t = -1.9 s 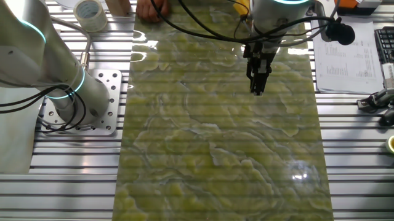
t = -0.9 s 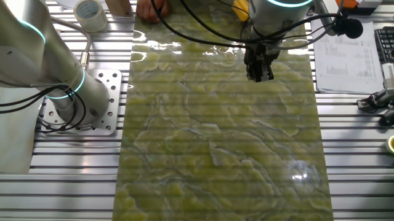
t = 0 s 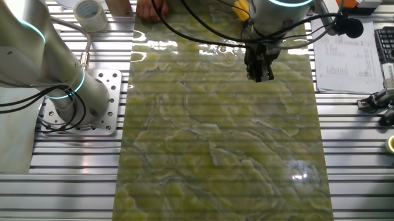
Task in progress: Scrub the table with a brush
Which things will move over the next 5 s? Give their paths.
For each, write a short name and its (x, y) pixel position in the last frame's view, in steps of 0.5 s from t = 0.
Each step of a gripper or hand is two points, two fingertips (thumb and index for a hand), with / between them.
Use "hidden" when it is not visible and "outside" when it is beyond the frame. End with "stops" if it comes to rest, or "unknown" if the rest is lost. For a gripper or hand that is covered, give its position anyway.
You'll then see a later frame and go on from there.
yellow sponge brush with green handle: (252, 23) (253, 24) (253, 24) (254, 25) (255, 25) (256, 26) (259, 32) (256, 44) (236, 53) (228, 53) (249, 48)
hand on the right: outside outside outside (251, 23)/(257, 26) (251, 23)/(258, 27) (253, 23)/(260, 28) (255, 30)/(262, 34) (253, 44)/(261, 47) (236, 53)/(242, 57) (228, 54)/(234, 57) (248, 48)/(255, 51)
gripper: (250, 77)/(250, 77) (250, 77)/(250, 77) (252, 80)/(252, 80) (259, 80)/(259, 80) (271, 81)/(271, 81) (277, 75)/(277, 75) (282, 58)/(282, 58) (286, 57)/(286, 57) (287, 58)/(287, 58) (284, 59)/(286, 60) (270, 65)/(276, 64)

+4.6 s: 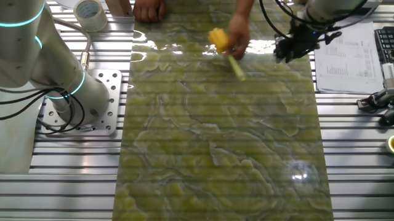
yellow sponge brush with green handle: (227, 53) (255, 47) (222, 62) (235, 58) (231, 58) (226, 57) (230, 55) (236, 53) (218, 59) (224, 56) (230, 53)
hand on the right: (227, 53)/(233, 57) (254, 47)/(261, 50) (222, 61)/(230, 64) (235, 59)/(242, 62) (231, 58)/(238, 61) (225, 57)/(233, 61) (229, 55)/(236, 59) (234, 53)/(242, 57) (217, 59)/(225, 62) (223, 56)/(231, 60) (229, 54)/(236, 58)
gripper: (278, 62)/(284, 62) (265, 64)/(271, 63) (266, 63)/(272, 63) (261, 66)/(272, 64) (249, 66)/(261, 64) (235, 63)/(247, 61) (241, 65)/(253, 64) (236, 67)/(248, 65) (238, 67)/(249, 65) (225, 69)/(237, 68) (229, 68)/(240, 66)

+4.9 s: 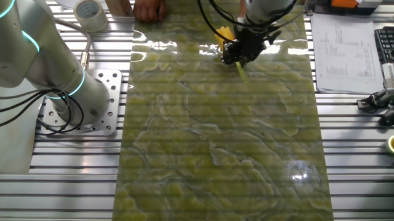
yellow sponge brush with green handle: (232, 53) (220, 56) (219, 55) (226, 50) (228, 47) (227, 45) (228, 43) (230, 47) (231, 52) (229, 54) (230, 59)
hand on the right: (231, 53)/(239, 57) (219, 56)/(227, 59) (218, 55)/(226, 58) (225, 50)/(232, 53) (227, 47)/(235, 50) (227, 44)/(234, 47) (228, 41)/(236, 43) outside outside outside outside
gripper: (229, 68)/(240, 66) (231, 67)/(243, 66) (228, 67)/(239, 65) (227, 68)/(238, 66) (224, 67)/(235, 66) (227, 64)/(231, 64) (230, 62)/(233, 62) (234, 65)/(237, 64) (232, 69)/(236, 69) (229, 72)/(233, 72) (230, 76)/(234, 76)

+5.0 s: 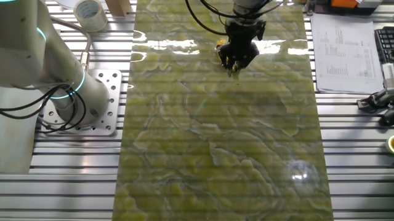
yellow sponge brush with green handle: (230, 59) (233, 64) (236, 67) (237, 65) (233, 53) (235, 55) (238, 61) (239, 64) (240, 67) (237, 64) (231, 57)
gripper: (230, 76)/(234, 76) (231, 81)/(234, 81) (239, 84)/(242, 84) (237, 82)/(241, 82) (230, 72)/(233, 72) (229, 70)/(232, 70) (237, 79)/(241, 79) (242, 86)/(245, 86) (241, 87)/(244, 87) (237, 81)/(240, 81) (227, 71)/(230, 71)

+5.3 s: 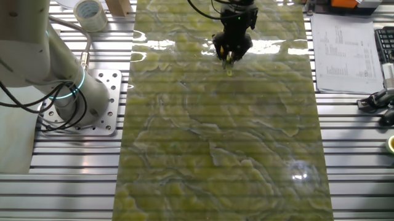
yellow sponge brush with green handle: (227, 52) (233, 61) (237, 68) (230, 65) (222, 63) (211, 53) (209, 54) (216, 65) (216, 72) (211, 66) (207, 60)
gripper: (225, 69)/(228, 69) (233, 77)/(236, 77) (239, 89)/(242, 89) (237, 92)/(240, 91) (220, 79)/(223, 79) (207, 69)/(210, 69) (208, 71)/(211, 71) (216, 83)/(219, 83) (216, 94)/(219, 93) (207, 88)/(210, 87) (205, 74)/(208, 74)

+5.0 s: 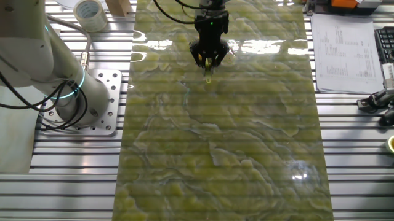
yellow sponge brush with green handle: (207, 60) (213, 59) (223, 62) (230, 71) (233, 73) (236, 60) (236, 58) (235, 64) (235, 71) (233, 73) (234, 62)
gripper: (205, 74)/(208, 74) (207, 69)/(211, 69) (221, 76)/(224, 76) (232, 90)/(235, 90) (235, 91)/(238, 91) (236, 80)/(239, 80) (230, 68)/(233, 68) (231, 75)/(235, 75) (236, 90)/(239, 90) (235, 92)/(238, 92) (231, 76)/(234, 76)

